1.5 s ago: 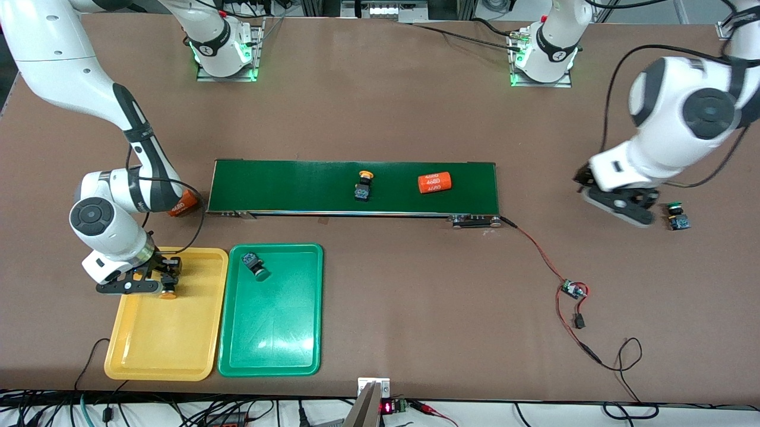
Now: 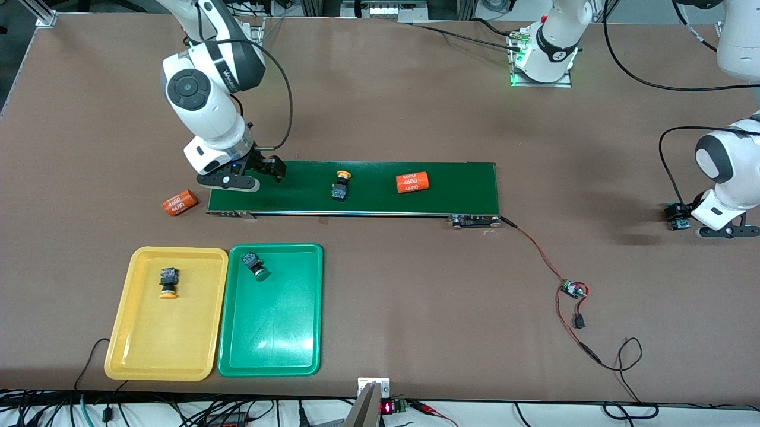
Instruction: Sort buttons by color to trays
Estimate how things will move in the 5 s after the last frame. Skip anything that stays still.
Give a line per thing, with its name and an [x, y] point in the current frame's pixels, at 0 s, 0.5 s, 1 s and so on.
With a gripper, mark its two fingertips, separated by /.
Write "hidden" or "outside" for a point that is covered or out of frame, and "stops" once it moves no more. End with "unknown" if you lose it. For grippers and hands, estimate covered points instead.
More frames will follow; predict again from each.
yellow push button: [341, 185] [333, 185] [326, 185] [319, 185] [312, 185] [305, 185] [298, 185] [291, 185] [284, 185] [269, 194] [211, 227]
green push button: [677, 216] [673, 215] [668, 214] [650, 212] [588, 206] [525, 199] [480, 193] [457, 187] [446, 185] [439, 185] [432, 185]
orange cylinder: [412, 181] [405, 181] [397, 181] [390, 182] [383, 182] [376, 182] [370, 183] [363, 183] [357, 183] [350, 183] [344, 183]
robot's left gripper: [670, 219]/[703, 218] [668, 222]/[689, 220] [667, 227]/[681, 226] [645, 218]/[659, 220] [573, 219]/[587, 222] [507, 204]/[520, 205] [454, 197]/[466, 198] [442, 190]/[454, 191] [441, 189]/[469, 190] [503, 184]/[540, 191] [568, 131]/[614, 140]
robot's right gripper: [243, 177]/[277, 180] [270, 177]/[303, 177] [280, 176]/[312, 176] [277, 179]/[309, 180] [276, 181]/[308, 181] [277, 181]/[309, 181] [273, 189]/[301, 190] [277, 191]/[296, 192] [274, 193]/[289, 193] [259, 203]/[275, 205] [198, 238]/[215, 239]

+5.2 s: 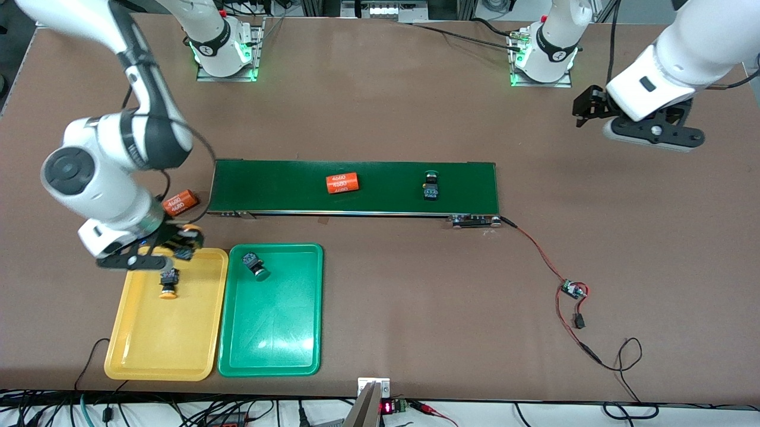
yellow push button: [186, 241] [176, 272] [185, 286] stops
green push button: [430, 185] [424, 185] [417, 185] [410, 185] [403, 185] [396, 185] [389, 185] [382, 185] [375, 185] [368, 185] [360, 185]
orange cylinder: [342, 183] [335, 183] [328, 183] [321, 182] [314, 182] [307, 182] [300, 181] [293, 181] [286, 181] [279, 181] [272, 181]
robot's left gripper: [580, 124]/[628, 133] [605, 150]/[650, 154] [612, 160]/[659, 164] [612, 161]/[659, 165] [611, 161]/[659, 165] [611, 161]/[659, 165] [611, 161]/[658, 165] stops
robot's right gripper: [174, 251]/[191, 251] [161, 284]/[177, 284] [162, 286]/[187, 285] [167, 269]/[203, 269] [199, 211]/[234, 213] [237, 182]/[272, 186] [239, 188]/[274, 192] [241, 190]/[275, 195] [253, 185]/[287, 190] [291, 166]/[326, 170] [302, 174]/[335, 178]

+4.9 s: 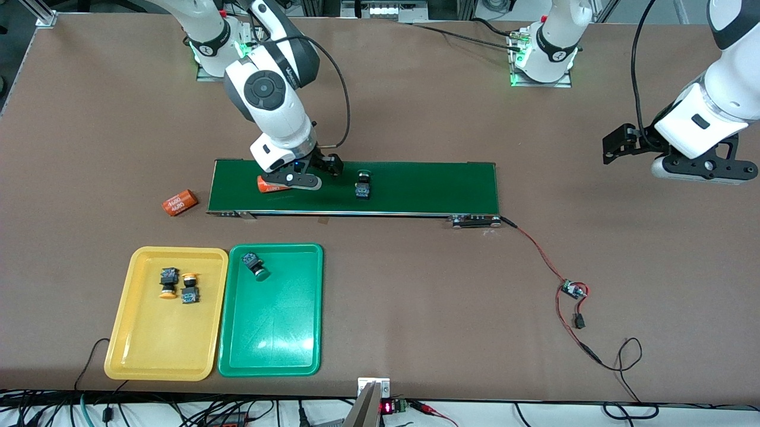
green push button: [362, 185] [355, 185] [348, 185] [342, 185] [334, 185] [328, 185] [320, 186] [313, 189] [286, 219] [262, 266] [276, 282]
orange cylinder: [274, 181] [267, 181] [259, 181] [252, 181] [245, 181] [239, 181] [232, 180] [226, 180] [220, 181] [217, 183] hidden
robot's right gripper: [300, 173]/[333, 177] [303, 175]/[335, 179] [303, 175]/[335, 180] [307, 174]/[339, 178] [306, 176]/[339, 179] [309, 180]/[340, 183] [307, 188]/[328, 191] [309, 192]/[323, 194] [270, 230]/[285, 232] [252, 285]/[267, 285] [255, 287]/[278, 287]

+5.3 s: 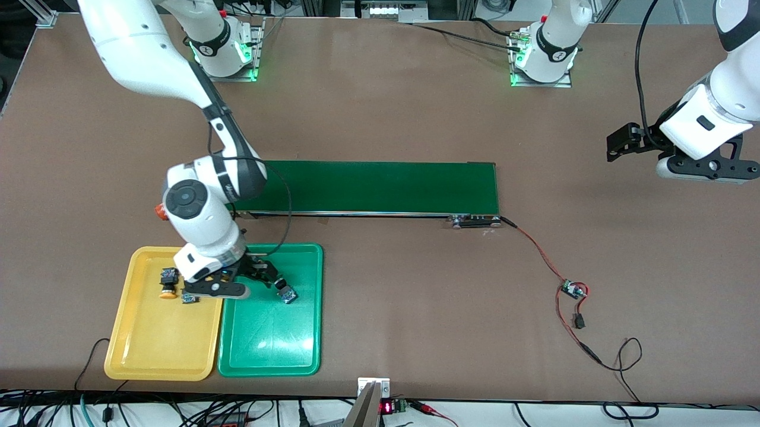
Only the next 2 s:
robot's right gripper: [232, 282]/[267, 285] [138, 224]/[180, 225] [45, 156]/[93, 162] [68, 160]/[112, 165] [79, 169]/[122, 172]

